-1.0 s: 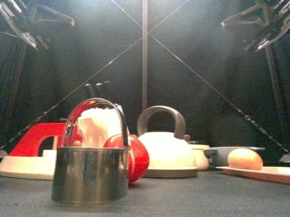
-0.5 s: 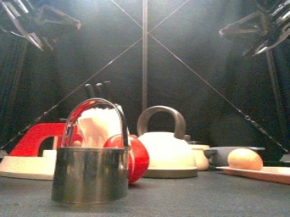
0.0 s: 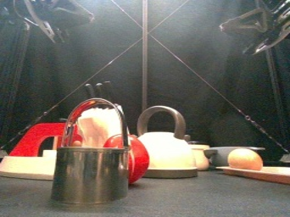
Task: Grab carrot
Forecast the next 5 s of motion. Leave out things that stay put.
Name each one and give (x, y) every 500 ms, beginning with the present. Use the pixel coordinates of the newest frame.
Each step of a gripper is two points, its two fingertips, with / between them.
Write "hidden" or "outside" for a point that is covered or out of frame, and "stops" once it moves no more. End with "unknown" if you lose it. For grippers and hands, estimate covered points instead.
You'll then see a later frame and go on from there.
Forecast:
left gripper: (93, 18)/(64, 43) (105, 10)/(74, 36) (116, 33)/(90, 44) (128, 55)/(106, 51) (131, 69)/(109, 65) (131, 81)/(110, 80) (132, 94)/(110, 95) (131, 116)/(108, 119) (129, 135)/(103, 139) (128, 145)/(100, 150) (124, 154)/(96, 157)
right gripper: (221, 27)/(243, 53) (220, 35)/(243, 57) (220, 38)/(243, 59) (220, 40)/(243, 60) (220, 42)/(243, 61) (220, 43)/(243, 62) (220, 43)/(243, 63) (220, 45)/(243, 64) (219, 48)/(243, 65) stops

